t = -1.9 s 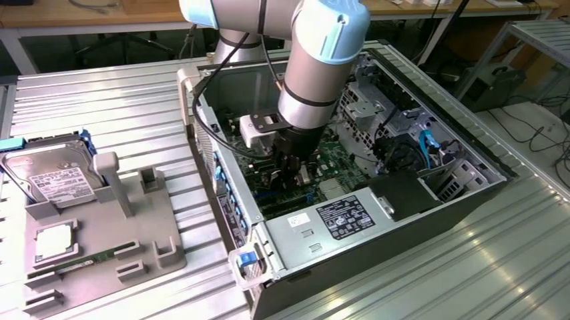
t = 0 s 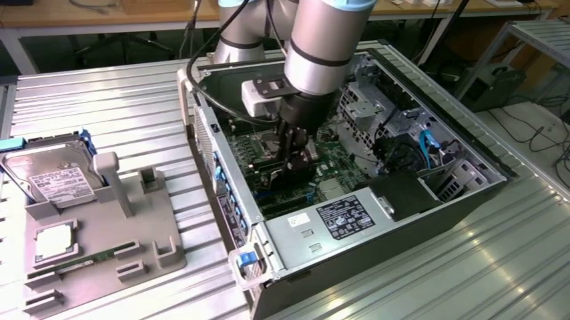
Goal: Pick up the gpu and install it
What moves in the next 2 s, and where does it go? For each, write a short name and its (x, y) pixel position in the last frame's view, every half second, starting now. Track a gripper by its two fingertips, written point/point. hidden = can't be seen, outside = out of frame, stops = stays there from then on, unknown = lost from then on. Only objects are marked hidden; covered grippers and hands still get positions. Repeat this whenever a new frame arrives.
gripper: (282, 162)/(287, 173) (285, 158)/(288, 165) stops

